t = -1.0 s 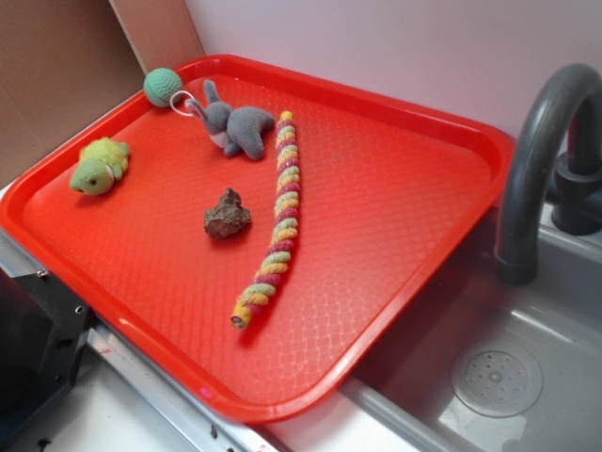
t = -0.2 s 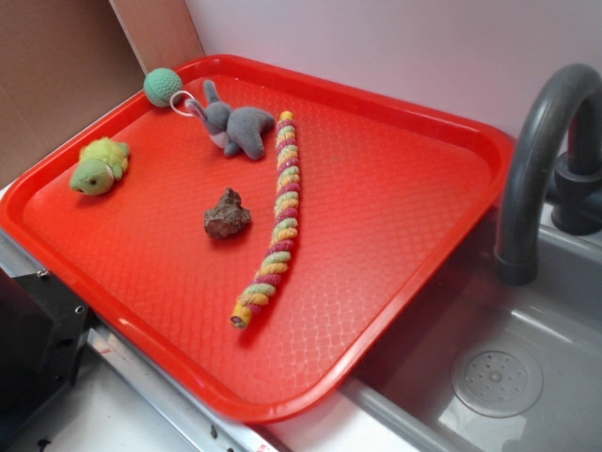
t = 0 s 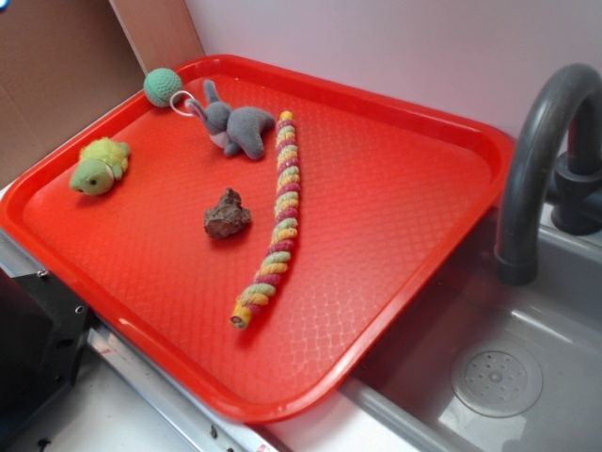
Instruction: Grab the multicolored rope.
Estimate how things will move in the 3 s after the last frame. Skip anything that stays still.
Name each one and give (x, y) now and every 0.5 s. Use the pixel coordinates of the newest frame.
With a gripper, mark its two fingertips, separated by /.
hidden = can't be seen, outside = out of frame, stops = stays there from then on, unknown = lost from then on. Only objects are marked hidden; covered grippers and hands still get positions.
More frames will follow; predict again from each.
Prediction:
multicolored twisted rope: (285, 224) (285, 224) (285, 224) (289, 222) (292, 220) (293, 220) (263, 210)
black robot gripper: outside outside (186, 95)/(269, 80) (225, 123)/(302, 113) (265, 150)/(336, 146) (288, 161)/(343, 161) (256, 139)/(298, 137)

